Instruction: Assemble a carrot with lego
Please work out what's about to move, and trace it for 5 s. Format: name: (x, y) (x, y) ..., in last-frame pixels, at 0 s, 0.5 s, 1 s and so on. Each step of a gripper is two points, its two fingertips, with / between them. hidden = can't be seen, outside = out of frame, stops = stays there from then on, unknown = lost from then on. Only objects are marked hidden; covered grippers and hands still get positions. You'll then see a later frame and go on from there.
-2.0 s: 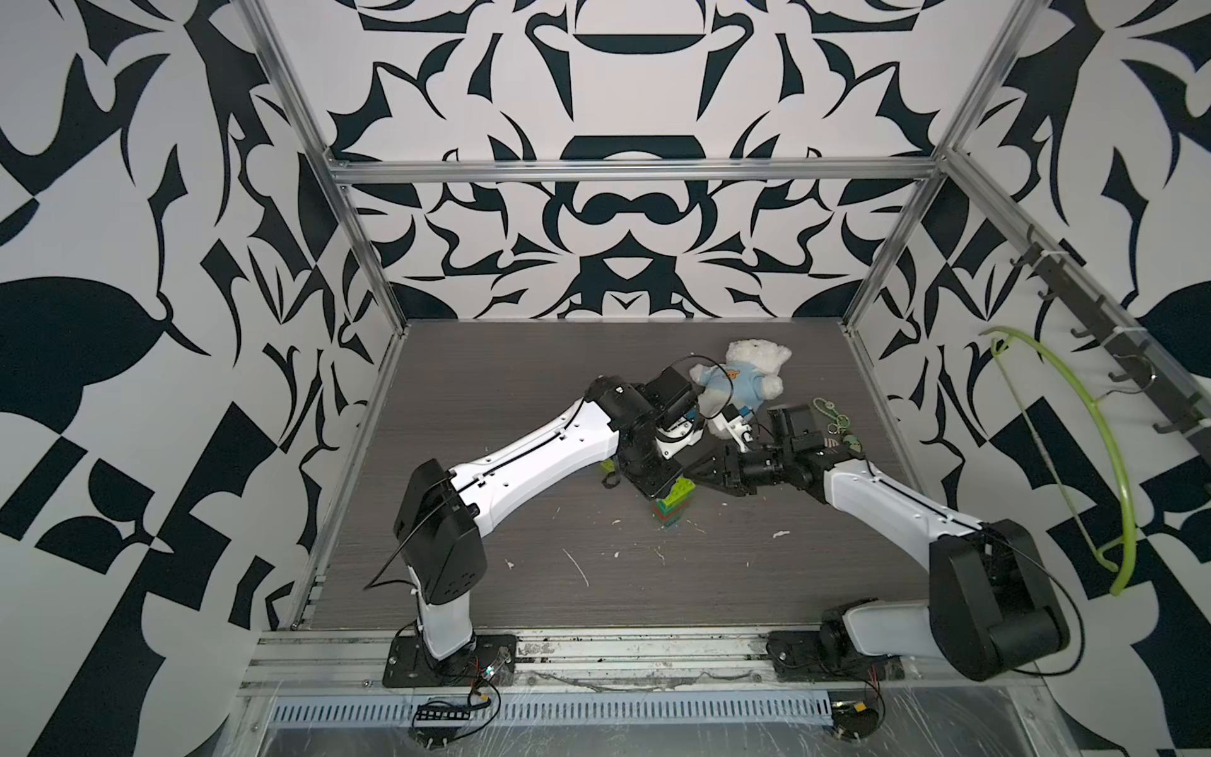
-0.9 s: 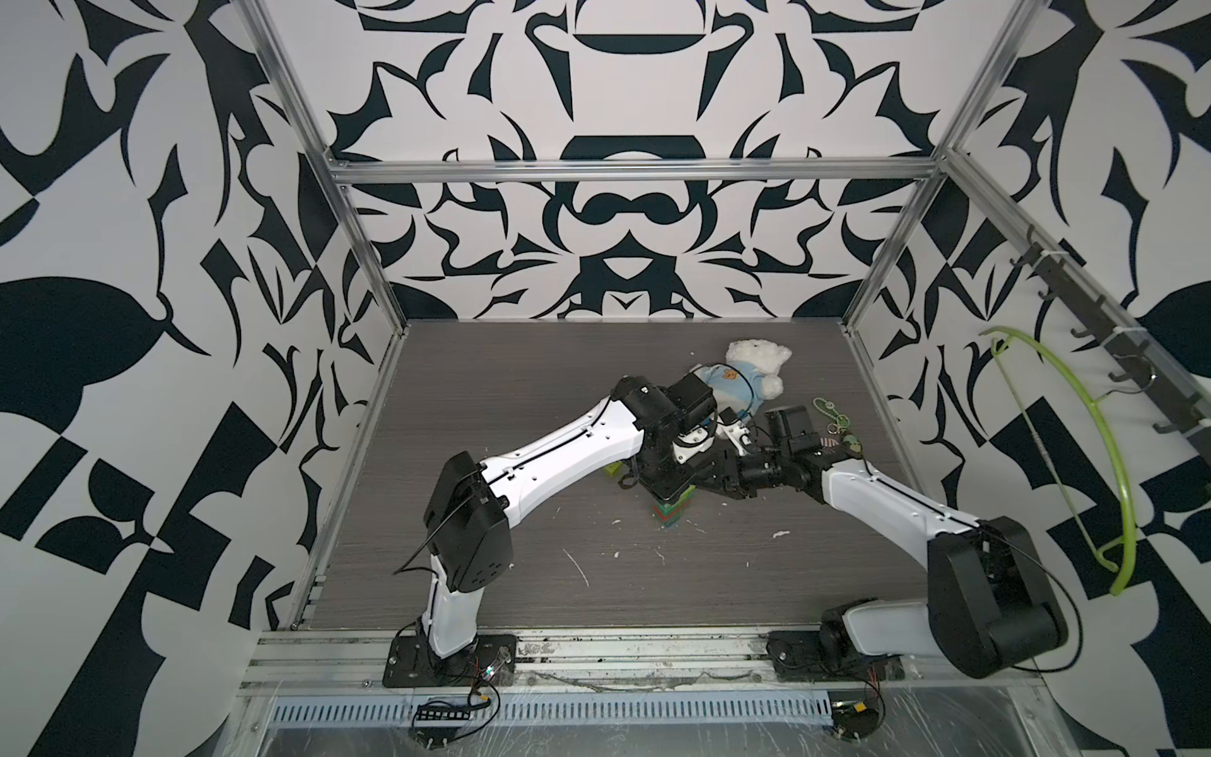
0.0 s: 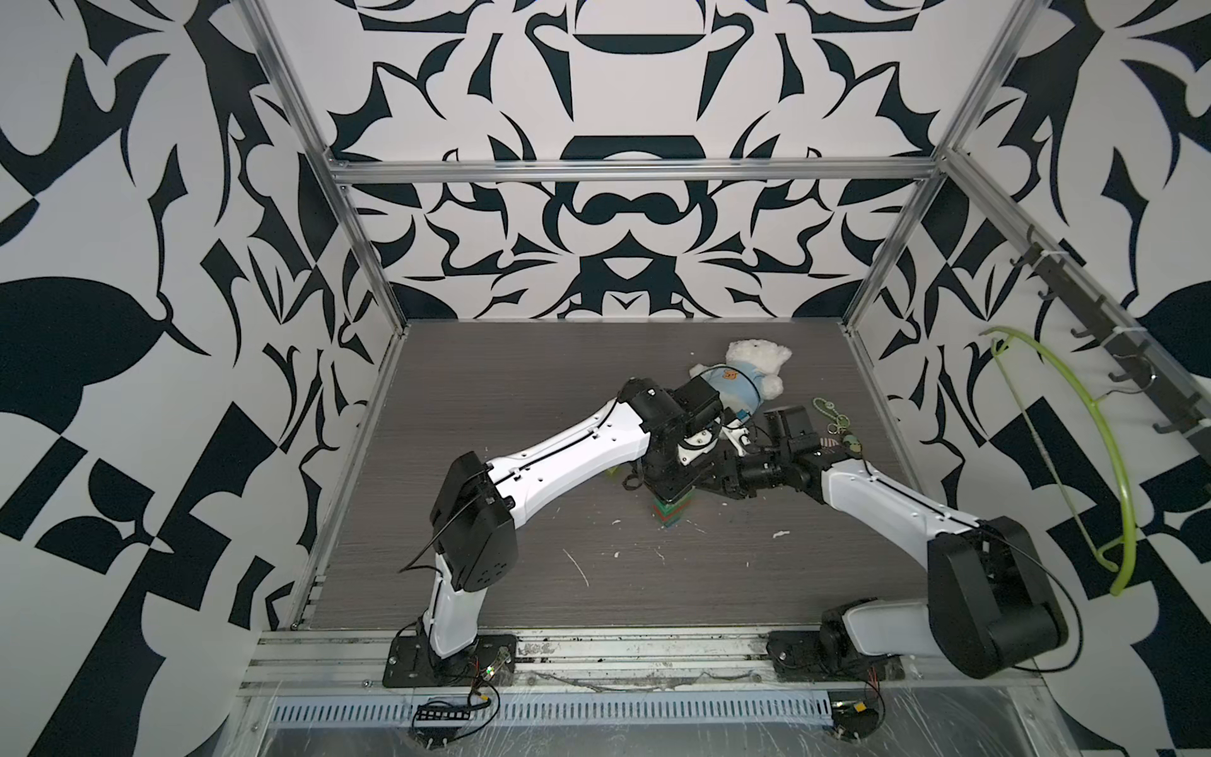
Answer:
left gripper: (664, 503)/(677, 492) (662, 505)/(675, 494) (662, 509)/(675, 498) (660, 511)/(674, 500) (660, 511)/(674, 500) (662, 511)/(675, 500) (666, 515)/(679, 503) (673, 515)/(686, 502) (679, 512)/(692, 499) (629, 469)/(634, 455) (567, 431)/(566, 417)
right gripper: (687, 488)/(683, 477) (687, 488)/(683, 477) (687, 488)/(683, 477) (687, 488)/(683, 477) (687, 488)/(683, 477) (687, 488)/(683, 477) (687, 488)/(683, 477) (688, 490)/(684, 476) (692, 487)/(688, 469) (682, 456)/(672, 438) (643, 456)/(629, 441)

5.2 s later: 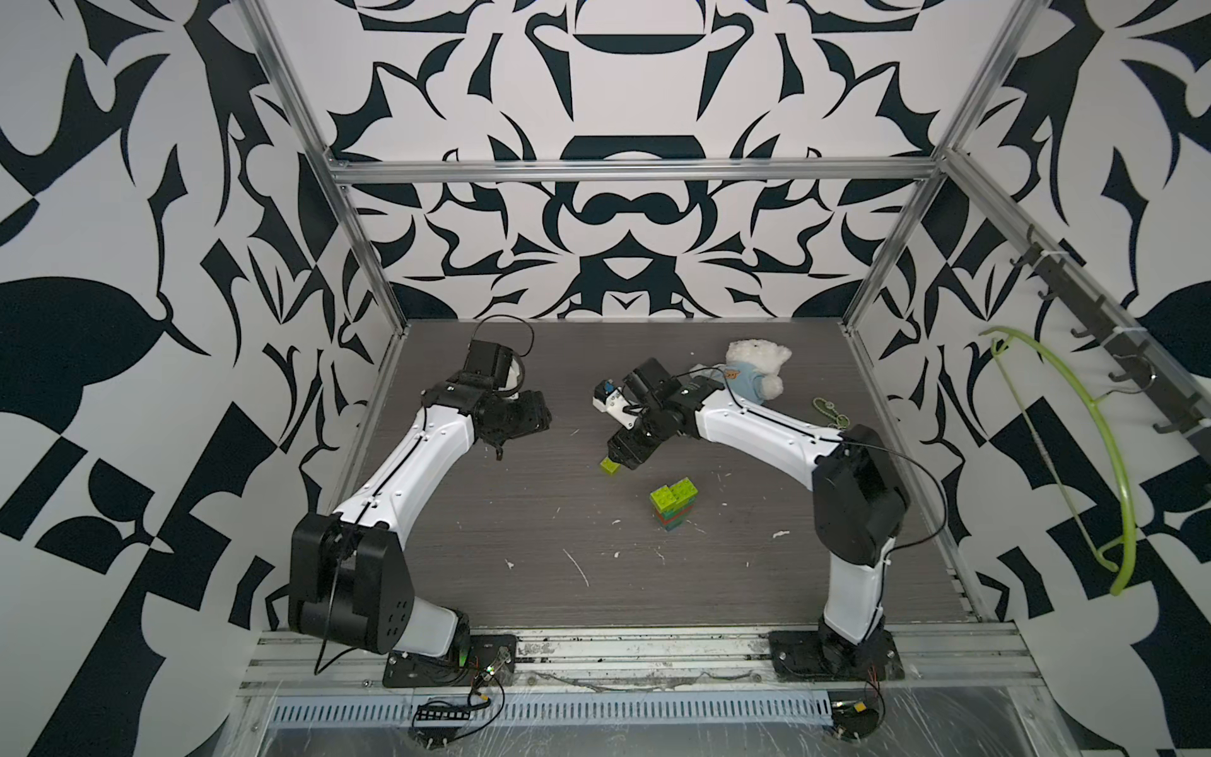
small lime green lego brick: (611, 464) hidden hidden hidden (719, 397) (719, 406) (718, 409) (713, 422) (705, 441) (701, 461) (686, 479)
left gripper: (549, 424)/(547, 411) (543, 422)/(541, 409) (543, 422)/(541, 409) (592, 464)/(596, 451) (648, 508)/(657, 496) (668, 519)/(677, 503) (671, 521)/(680, 504) (663, 520)/(671, 503) (651, 520)/(657, 503) (648, 514)/(653, 498) (648, 503)/(649, 488)
right gripper: (623, 469)/(607, 454) (617, 479)/(600, 466) (614, 474)/(600, 461) (669, 437)/(656, 425) (724, 405)/(711, 394) (723, 414)/(710, 402) (722, 417)/(708, 405) (715, 430)/(703, 419) (706, 450)/(696, 439) (702, 471)/(693, 458) (690, 490)/(682, 475)

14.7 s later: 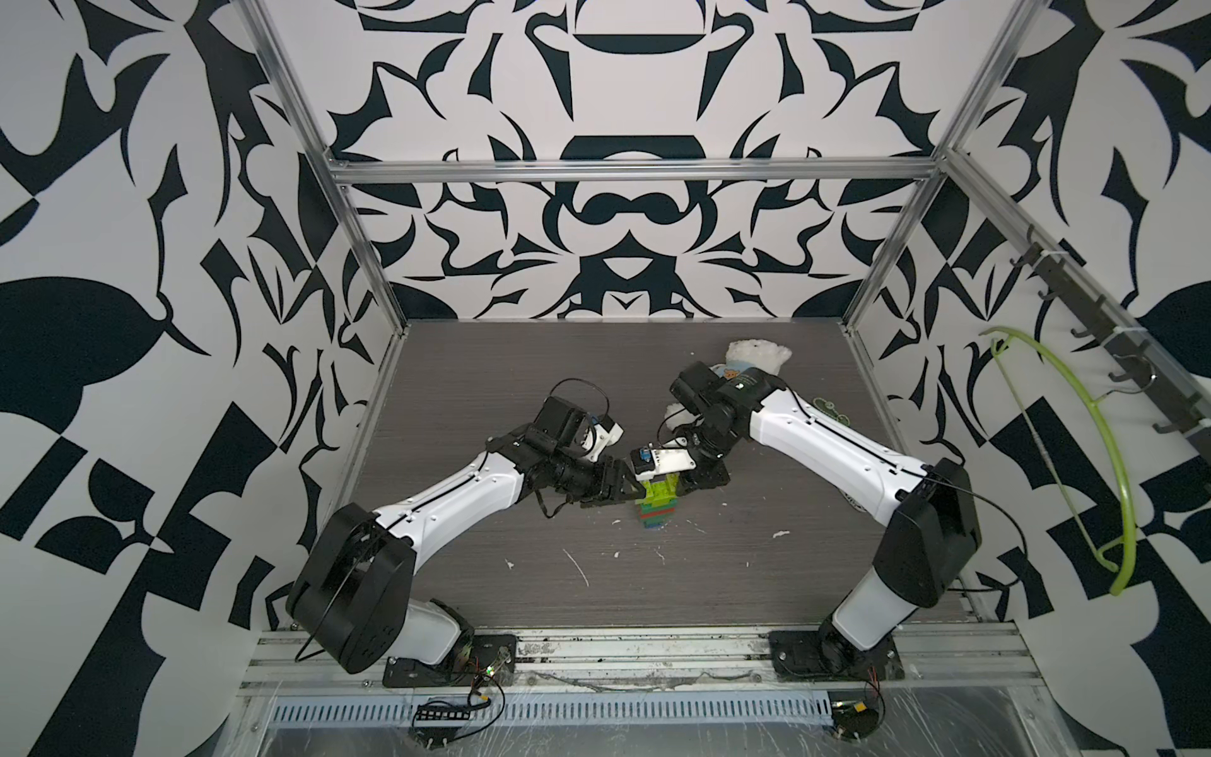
small lime green lego brick: (674, 483) (674, 483) (675, 483) (676, 483) (677, 483) (677, 483) (677, 483) (672, 477) (665, 468) (658, 453) (656, 450)
left gripper: (645, 498)/(645, 486) (645, 496)/(645, 486) (645, 496)/(645, 485) (641, 483)/(641, 473) (633, 461)/(635, 453) (627, 452)/(629, 446) (622, 452)/(624, 445) stops
right gripper: (679, 492)/(672, 477) (679, 492)/(672, 477) (680, 493)/(673, 477) (680, 498)/(679, 478) (678, 505)/(689, 480) (668, 505)/(678, 474) (657, 503)/(660, 470) (652, 498)/(657, 471) (649, 487)/(654, 466) (648, 466)/(646, 449) (649, 460)/(644, 446)

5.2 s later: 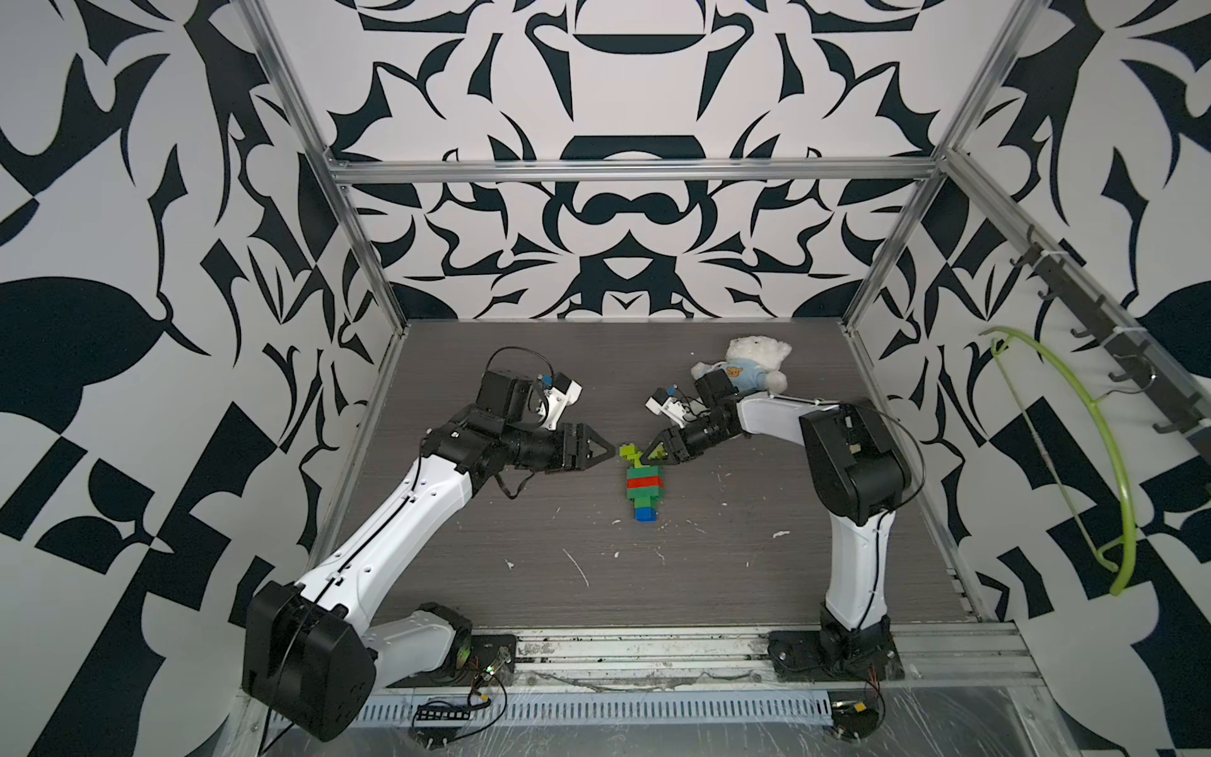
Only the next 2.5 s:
left gripper: (613, 454)/(615, 449) (613, 456)/(613, 450) (588, 445)/(589, 432) (545, 420)/(545, 394) (518, 456)/(518, 431) (501, 450)/(498, 424)
right gripper: (651, 462)/(645, 449) (651, 464)/(647, 450) (684, 445)/(673, 430) (738, 414)/(721, 388) (778, 471)/(776, 445) (766, 469)/(768, 443)

